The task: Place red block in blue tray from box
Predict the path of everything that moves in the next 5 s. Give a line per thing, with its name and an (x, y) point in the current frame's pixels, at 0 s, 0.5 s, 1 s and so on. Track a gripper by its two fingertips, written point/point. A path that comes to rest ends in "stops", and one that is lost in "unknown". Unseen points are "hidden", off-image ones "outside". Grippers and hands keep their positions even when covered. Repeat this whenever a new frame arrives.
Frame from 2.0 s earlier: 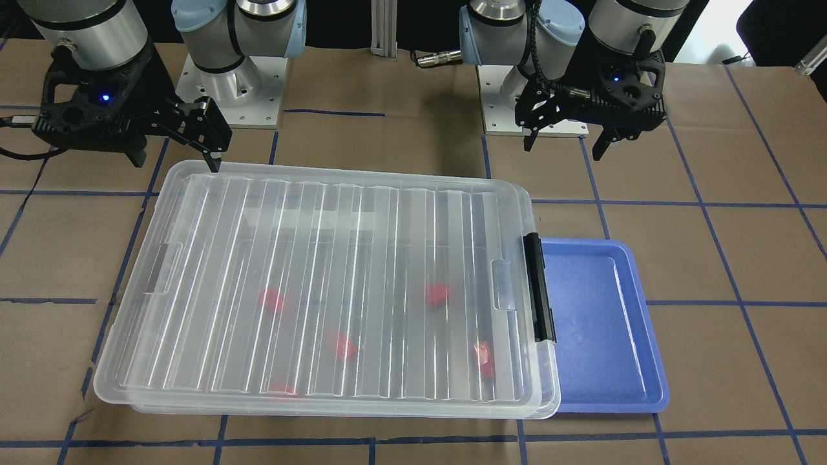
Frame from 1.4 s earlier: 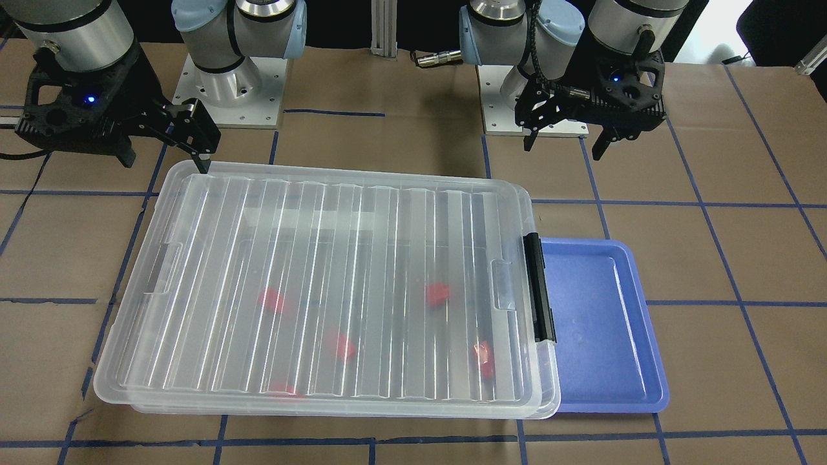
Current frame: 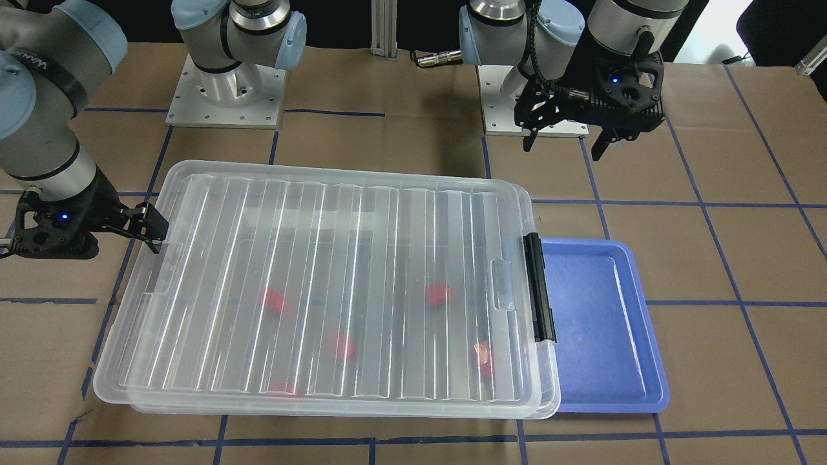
clear plastic box lid: (332, 285) (291, 282) (250, 280) (209, 277) (202, 278) stops
red block: (438, 294) (438, 294) (438, 294) (438, 294) (438, 294) (438, 294) (438, 294) (438, 294) (438, 296) (449, 297) (504, 278)
robot's left gripper: (590, 156)/(528, 148) (590, 157)/(528, 148) (587, 167)/(526, 151) (572, 193)/(530, 151) (527, 229)/(511, 179) (482, 282)/(471, 235) (462, 305)/(452, 262) (449, 316)/(440, 274) (441, 316)/(435, 282) (445, 309)/(441, 292) (486, 287)/(480, 269)
robot's right gripper: (158, 247)/(99, 246) (127, 245)/(67, 247) (75, 235)/(13, 240) (39, 225)/outside (10, 222)/outside (8, 189)/outside (123, 170)/(52, 160) (207, 163)/(140, 152) stops

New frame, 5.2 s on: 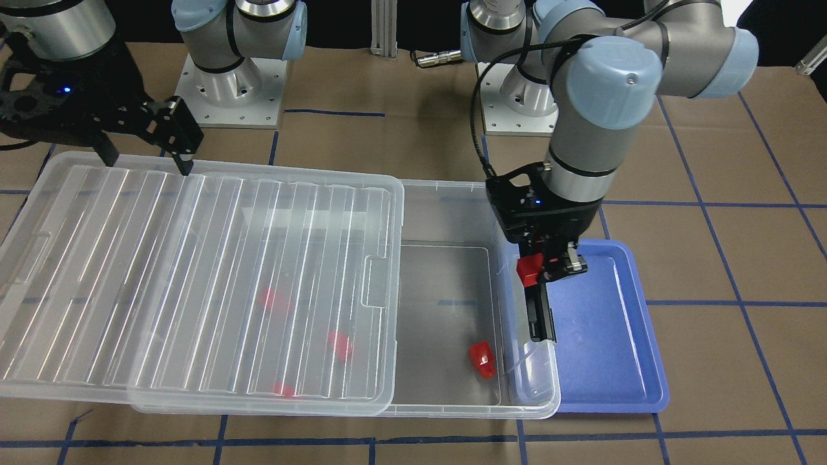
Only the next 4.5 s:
clear plastic box lid: (202, 278) (202, 278) (202, 278) (222, 279) (253, 281) (285, 283) (313, 286) (317, 286) stops
red block: (531, 269) (552, 286) (574, 302) (581, 311) (579, 314) stops
robot's left gripper: (539, 281)/(530, 263) (609, 294)/(600, 276) (594, 313)/(587, 297) (582, 325)/(576, 308) (588, 332)/(576, 300) (613, 303)/(587, 256) (617, 242)/(566, 205) (595, 190)/(531, 173) (580, 165)/(515, 166) (574, 166)/(509, 165)
robot's right gripper: (181, 170)/(112, 161) (25, 176)/outside outside outside (30, 241)/outside (89, 246)/(33, 247) (134, 243)/(81, 243) (113, 235)/(52, 234) (165, 189)/(99, 182) (227, 174)/(162, 165)

